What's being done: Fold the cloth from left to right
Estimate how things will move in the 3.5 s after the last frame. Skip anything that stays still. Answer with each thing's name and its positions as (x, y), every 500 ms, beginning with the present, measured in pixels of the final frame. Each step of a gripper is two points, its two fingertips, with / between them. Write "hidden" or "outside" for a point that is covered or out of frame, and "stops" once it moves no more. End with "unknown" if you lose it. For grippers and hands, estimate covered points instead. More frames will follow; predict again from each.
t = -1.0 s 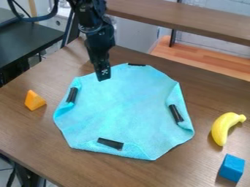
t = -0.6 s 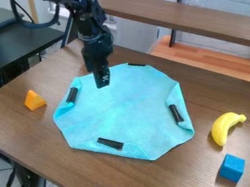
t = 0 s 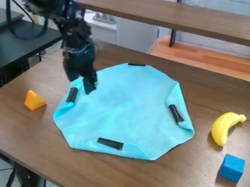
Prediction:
turquoise cloth with black tape: (125, 112) (125, 112) (125, 112) (124, 112) (126, 111) (132, 111) (143, 114) (151, 111)
black robot gripper: (89, 93)/(72, 80) (79, 91)/(61, 82) (76, 97)/(60, 88) (72, 100)/(62, 95) (79, 89)/(75, 88) (107, 71)/(103, 70) (147, 90)/(143, 89) (178, 89)/(173, 87)

